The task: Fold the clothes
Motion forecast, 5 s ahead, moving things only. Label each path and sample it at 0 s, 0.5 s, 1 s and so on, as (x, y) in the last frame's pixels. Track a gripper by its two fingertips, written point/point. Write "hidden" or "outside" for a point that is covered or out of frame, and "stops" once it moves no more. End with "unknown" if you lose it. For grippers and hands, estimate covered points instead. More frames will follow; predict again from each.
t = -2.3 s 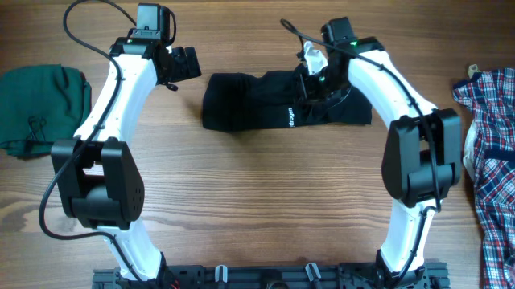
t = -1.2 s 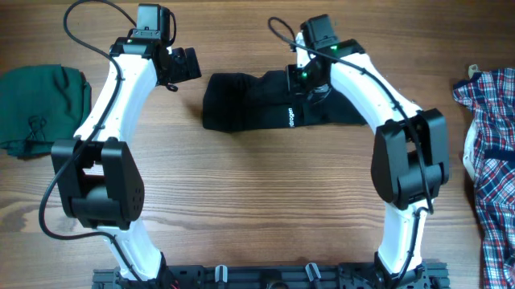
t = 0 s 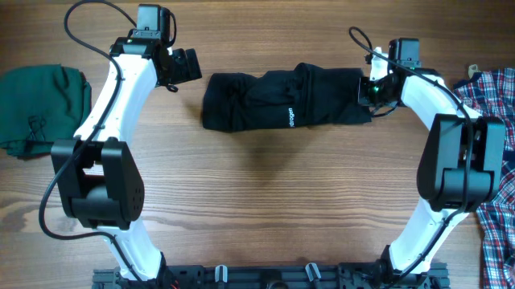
black polo shirt: (286, 100) (336, 94) (301, 97) (276, 99) (256, 101) (253, 99) (254, 97) (254, 97) (247, 97) (240, 97) (234, 98)
robot's left gripper: (156, 79)/(193, 71) (156, 79)/(193, 71) (156, 78)/(193, 70) (156, 78)/(193, 69) (156, 77)/(193, 68) (156, 75)/(193, 67) (237, 63)/(274, 66) (226, 92)/(252, 90) (230, 85)/(230, 85) (222, 89)/(222, 89) (215, 88)/(215, 88)
robot's right gripper: (357, 96)/(358, 96) (410, 82)/(411, 82) (319, 73)/(320, 73) (284, 78)/(284, 77) (244, 93)/(247, 91) (227, 73)/(245, 59) (317, 63)/(343, 67) (340, 73)/(374, 75) (341, 73)/(375, 75) (321, 76)/(342, 75) (276, 93)/(294, 90)

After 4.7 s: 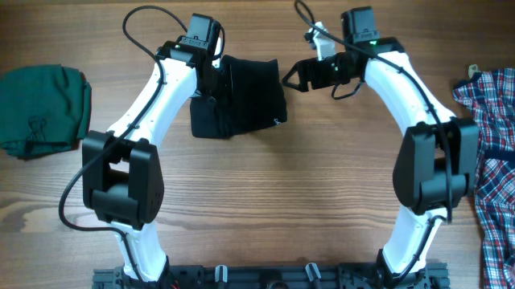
black polo shirt: (239, 97) (230, 99) (228, 104) (232, 104) (237, 102) stops
robot's left gripper: (222, 89)/(222, 89) (214, 88)/(214, 88) (204, 110)/(205, 110) (204, 109)/(208, 109) (196, 84)/(205, 82) (253, 81)/(259, 81) (228, 78)/(243, 79) (241, 120)/(248, 121) (269, 79)/(295, 101) (256, 89)/(291, 96) (265, 103)/(266, 104)
robot's right gripper: (284, 82)/(304, 77) (263, 103)/(275, 99) (265, 102)/(265, 102) (273, 101)/(274, 101) (286, 97)/(296, 97) (296, 73)/(316, 73) (330, 84)/(357, 86) (331, 85)/(360, 86) (391, 82)/(423, 93) (406, 81)/(438, 95) (407, 79)/(439, 93)

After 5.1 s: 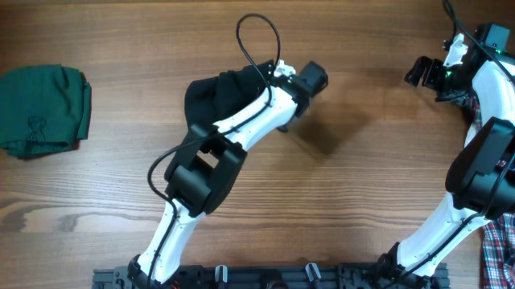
black polo shirt: (236, 102) (173, 94) (110, 86) (47, 79) (47, 112) (47, 106) (35, 65) (42, 111) (42, 121) (40, 123) (37, 124)
folded green garment: (43, 110) (44, 111) (44, 112) (44, 112) (42, 129) (43, 128) (43, 128) (42, 129) (41, 131) (40, 132) (36, 133)
robot's left gripper: (263, 101)/(265, 102) (184, 52)/(186, 52) (57, 26)/(58, 25) (19, 83)/(19, 81) (10, 119)/(11, 117) (16, 98)/(17, 96) (3, 77)/(3, 75) (25, 148)/(25, 145) outside (15, 122)/(15, 122) (24, 153)/(24, 153)

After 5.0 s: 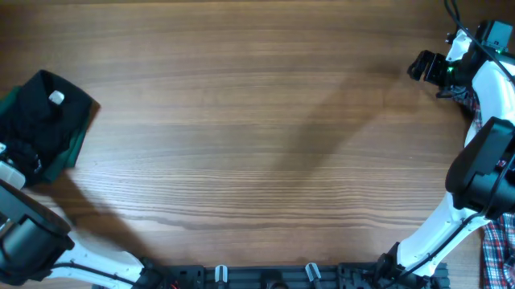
robot's left gripper: (24, 153)/(24, 153) outside outside outside (150, 70)/(181, 55) (160, 85)/(191, 70) stops
robot's right gripper: (411, 70)/(443, 82) (411, 70)/(443, 82) (411, 70)/(443, 82) (411, 70)/(443, 82) (411, 70)/(443, 82) (411, 70)/(443, 82) (425, 71)/(457, 85) (250, 79)/(282, 63) (368, 206)/(424, 156) (324, 166)/(368, 138) (338, 160)/(384, 137)

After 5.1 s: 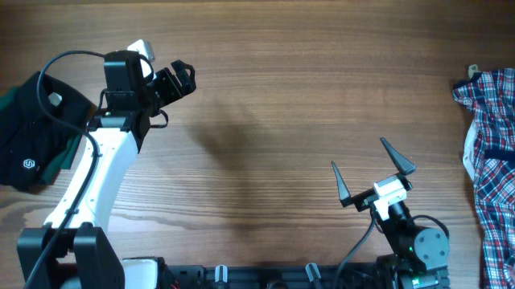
robot's left gripper: (160, 85)/(191, 70) (160, 85)/(191, 70) (160, 85)/(191, 70) (163, 140)/(195, 126) (161, 169)/(192, 158) (147, 173)/(179, 161) (126, 157)/(166, 150) stops
robot's right gripper: (335, 161)/(380, 139) (330, 166)/(371, 144) stops

